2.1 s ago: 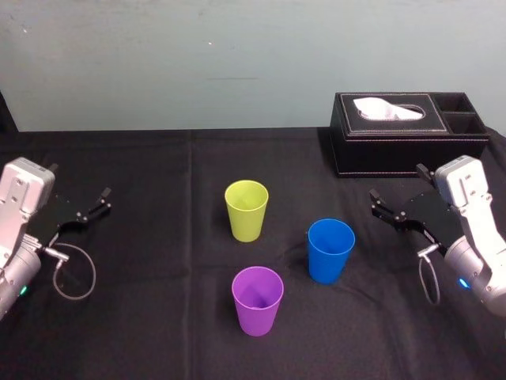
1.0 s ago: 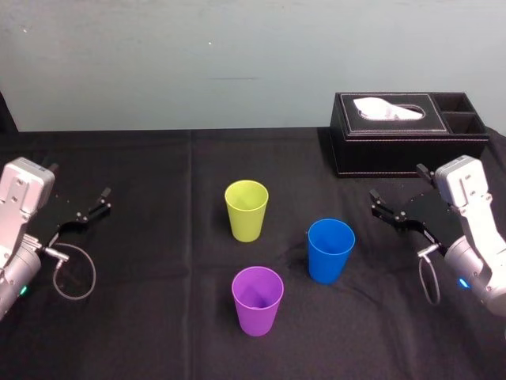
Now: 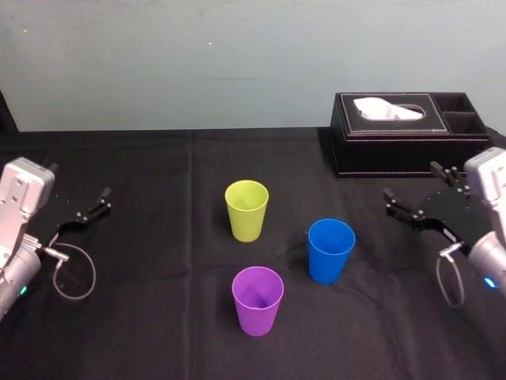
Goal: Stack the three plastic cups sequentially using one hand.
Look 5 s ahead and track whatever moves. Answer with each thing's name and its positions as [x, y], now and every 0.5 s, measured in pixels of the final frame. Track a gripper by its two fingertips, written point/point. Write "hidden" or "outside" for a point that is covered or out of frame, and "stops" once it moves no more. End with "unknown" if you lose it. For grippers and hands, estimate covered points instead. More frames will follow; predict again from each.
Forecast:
robot's right gripper: [385, 187]/[429, 164] [397, 204]/[440, 180] [386, 235]/[428, 208] [363, 261]/[402, 232] [347, 266]/[384, 236] [333, 266]/[369, 235] [325, 266]/[361, 235] [321, 264]/[357, 234] [315, 263]/[350, 232] [309, 260]/[345, 230] [306, 255]/[341, 227]

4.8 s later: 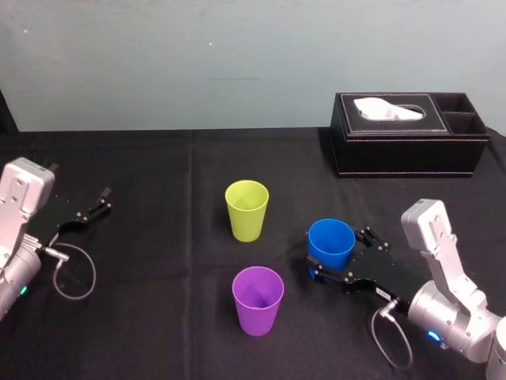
blue plastic cup: [330, 250] [331, 250] [331, 249] [332, 243] [336, 213] [320, 179] [290, 159] [266, 158] [254, 162] [249, 166] [247, 170]
robot's right gripper: [306, 255]/[342, 227] [309, 253]/[339, 229] [311, 251]/[337, 230] [312, 249]/[338, 228] [319, 217]/[346, 195] [298, 178]/[326, 155] [265, 157]/[292, 134] [245, 161]/[272, 137] [233, 166]/[259, 143] [229, 170]/[254, 147] [227, 173]/[252, 150]

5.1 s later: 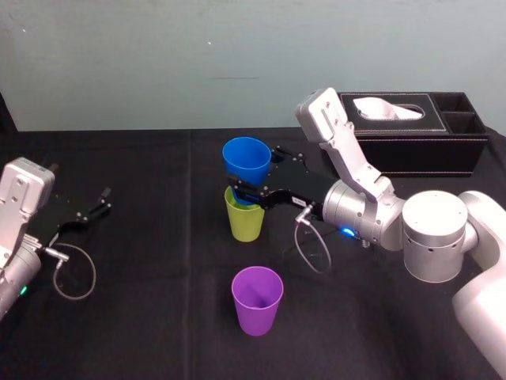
blue plastic cup: [247, 170] [245, 172] [246, 175] [245, 179] [246, 190] [247, 203] stops
robot's right gripper: [227, 173]/[252, 150] [226, 174]/[251, 151] [226, 178]/[251, 156] [225, 182]/[250, 161] [227, 184]/[252, 163] [223, 188]/[258, 159] [227, 187]/[261, 157] [271, 196]/[303, 162] [316, 233]/[341, 194] [320, 274]/[336, 230] [307, 299]/[321, 251]

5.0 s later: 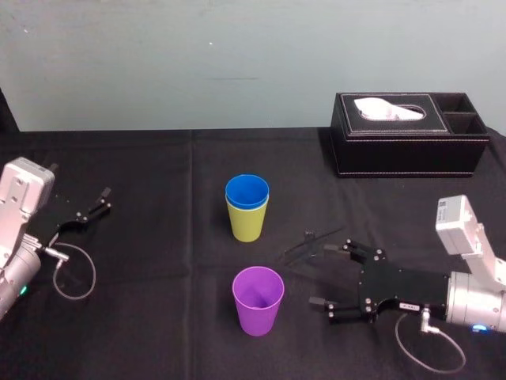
robot's right gripper: [307, 299]/[321, 251] [292, 315]/[305, 265] [280, 324]/[293, 274] [274, 323]/[287, 274] [266, 324]/[279, 275] [259, 325]/[272, 276] [250, 325]/[264, 276] [244, 321]/[259, 273] [242, 319]/[256, 273] [243, 313]/[254, 278] [243, 312]/[254, 278]

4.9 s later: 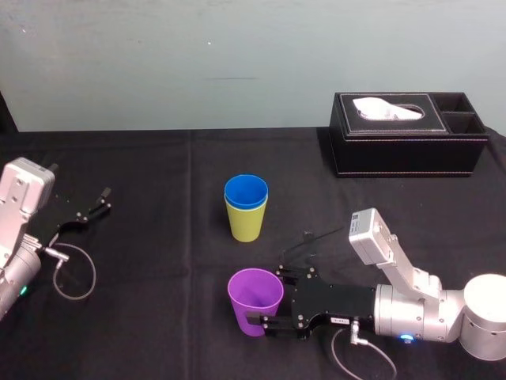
purple plastic cup: [255, 301] [255, 299] [263, 268] [264, 228] [264, 194] [258, 180] [256, 176] [254, 173] [252, 171] [249, 167] [250, 164]
robot's right gripper: [243, 312]/[254, 278] [242, 310]/[254, 276] [250, 276]/[264, 243] [254, 229]/[270, 198] [249, 198]/[266, 170] [243, 183]/[261, 158] [239, 177]/[257, 153] [239, 174]/[257, 151] [237, 174]/[255, 151] [234, 167]/[253, 145] [235, 164]/[254, 142]

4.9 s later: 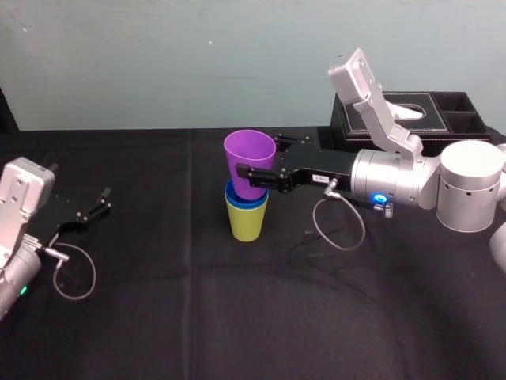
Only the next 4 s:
purple plastic cup: [250, 164] [249, 164] [248, 169] [247, 174] [247, 176] [249, 194] [249, 198] stops
robot's right gripper: [235, 165]/[253, 142] [234, 165]/[252, 143] [233, 169]/[251, 147] [232, 176]/[250, 154] [231, 179]/[249, 157] [230, 182]/[253, 153] [229, 183]/[254, 153] [250, 182]/[277, 151] [305, 192]/[335, 164]

